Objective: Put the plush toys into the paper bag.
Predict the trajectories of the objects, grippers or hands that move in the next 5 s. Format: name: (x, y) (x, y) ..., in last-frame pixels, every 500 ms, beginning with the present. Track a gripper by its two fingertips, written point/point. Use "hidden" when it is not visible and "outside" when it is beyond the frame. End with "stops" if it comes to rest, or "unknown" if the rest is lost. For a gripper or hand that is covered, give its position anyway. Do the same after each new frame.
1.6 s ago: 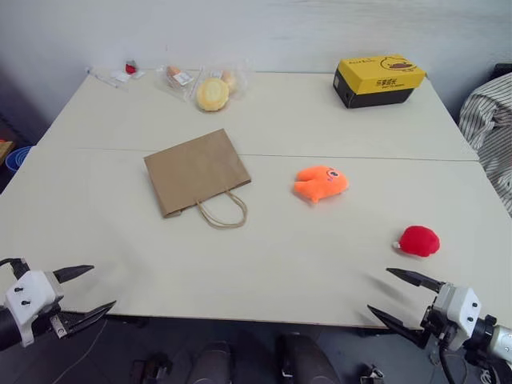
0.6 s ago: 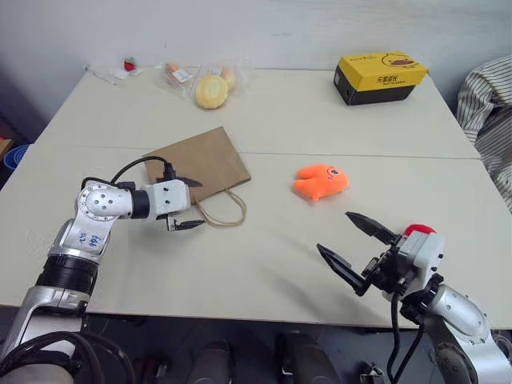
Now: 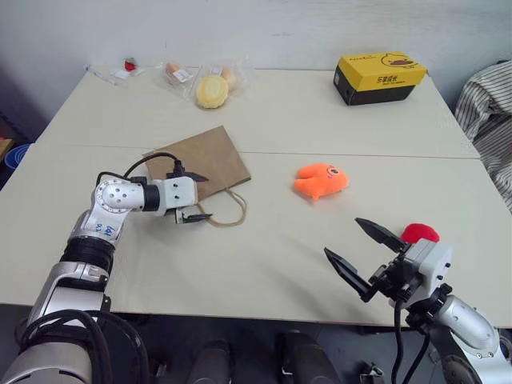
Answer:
brown paper bag: (198, 172) (198, 172) (198, 172) (198, 172) (210, 180) (222, 187) (234, 202) (242, 216) stops
left gripper: (209, 180)/(213, 214) (211, 183)/(214, 218) (214, 186)/(216, 221) (216, 185)/(217, 220) (235, 184)/(236, 207) (255, 183)/(256, 194) (267, 179)/(268, 184) (282, 172)/(283, 177) (275, 144)/(276, 148) (262, 134)/(263, 138) (269, 150)/(270, 154)
right gripper: (354, 218)/(324, 247) (354, 216)/(323, 245) (353, 214)/(323, 244) (354, 213)/(322, 242) (346, 212)/(322, 235) (338, 211)/(322, 229) (297, 208)/(291, 216) (255, 207)/(253, 211) (246, 226)/(245, 230) (250, 229)/(249, 232) (319, 238)/(303, 250)

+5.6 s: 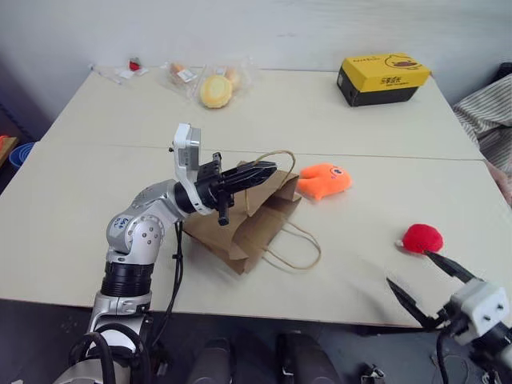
brown paper bag: (242, 218) (236, 212) (237, 208) (240, 209) (244, 210) (243, 209) (237, 206) (244, 208) stops
orange plush toy: (322, 182) (316, 179) (322, 178) (317, 195) (287, 214) (261, 210) (250, 208) (254, 212) (256, 220) stops
left gripper: (276, 164)/(278, 168) (275, 165)/(276, 169) (274, 166)/(275, 170) (281, 166)/(282, 170) (290, 165)/(291, 169) (294, 164)/(295, 168) (296, 161)/(297, 165) (290, 157)/(291, 161) (289, 161)/(290, 165) (290, 167)/(291, 171) (291, 169)/(292, 173)
right gripper: (424, 251)/(386, 278) (375, 198)/(351, 223) (324, 171)/(320, 187) (321, 189)/(319, 198) (292, 207)/(290, 217) (261, 205)/(260, 214) (252, 201)/(247, 215) (288, 198)/(277, 228) (410, 239)/(391, 267) (501, 268)/(468, 288) (462, 245)/(429, 263)

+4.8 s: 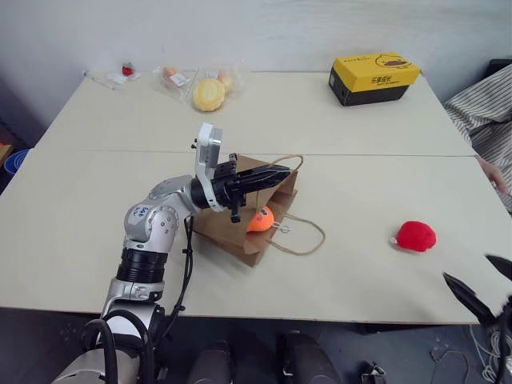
brown paper bag: (246, 210) (250, 212) (248, 222) (245, 226) (248, 223) (252, 223) (249, 221) (246, 205) (246, 191) (248, 183) (250, 186)
orange plush toy: (253, 218) (258, 222) (256, 231) (249, 235) (255, 235) (259, 236) (252, 235) (245, 217) (245, 202) (252, 197) (254, 198)
red plush toy: (415, 237) (426, 242) (333, 230) (272, 215) (274, 212) (277, 214) (272, 216) (266, 200) (265, 187) (266, 179) (267, 180)
left gripper: (290, 168)/(290, 172) (292, 170)/(294, 174) (286, 164)/(288, 168) (282, 161)/(283, 166) (281, 167)/(282, 172) (278, 171)/(279, 176) (275, 158)/(276, 162) (253, 115)/(255, 118) (246, 94)/(247, 98) (254, 78)/(256, 82) (260, 86)/(262, 90)
right gripper: (485, 255)/(442, 273) (428, 230)/(408, 248) (336, 221)/(325, 238) (278, 208)/(268, 225) (279, 201)/(262, 218) (302, 210)/(278, 225) (349, 239)/(335, 252) (325, 273)/(324, 275) (295, 258)/(297, 265) (274, 238)/(286, 258) (293, 211)/(300, 233)

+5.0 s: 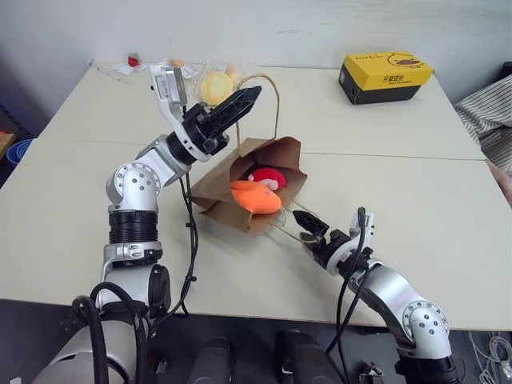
brown paper bag: (250, 186) (251, 186) (267, 187) (263, 191) (262, 190) (261, 190) (260, 188) (261, 188) (263, 188) (276, 206) (289, 221)
orange plush toy: (254, 198) (256, 198) (273, 195) (265, 189) (264, 189) (262, 188) (255, 185) (255, 184) (256, 184) (274, 196) (284, 216)
red plush toy: (267, 180) (269, 178) (283, 178) (280, 175) (279, 174) (279, 174) hidden hidden hidden hidden (312, 214)
left gripper: (260, 86)/(262, 90) (258, 98)/(259, 102) (255, 106)/(257, 110) (242, 134)/(250, 144) (222, 145)/(240, 167) (218, 189)/(238, 218) (228, 191)/(253, 218) (233, 192)/(247, 210) (238, 193)/(242, 202) (238, 193)/(240, 195) (240, 203)/(244, 215)
right gripper: (293, 211)/(300, 233) (314, 199)/(315, 202) (320, 129)/(319, 132) (308, 148)/(306, 158) (306, 185)/(302, 203) (280, 227)/(277, 239) (251, 223)/(250, 227) (245, 222)/(243, 226) (238, 222)/(237, 225) (298, 231)/(297, 234) (390, 245)/(389, 250)

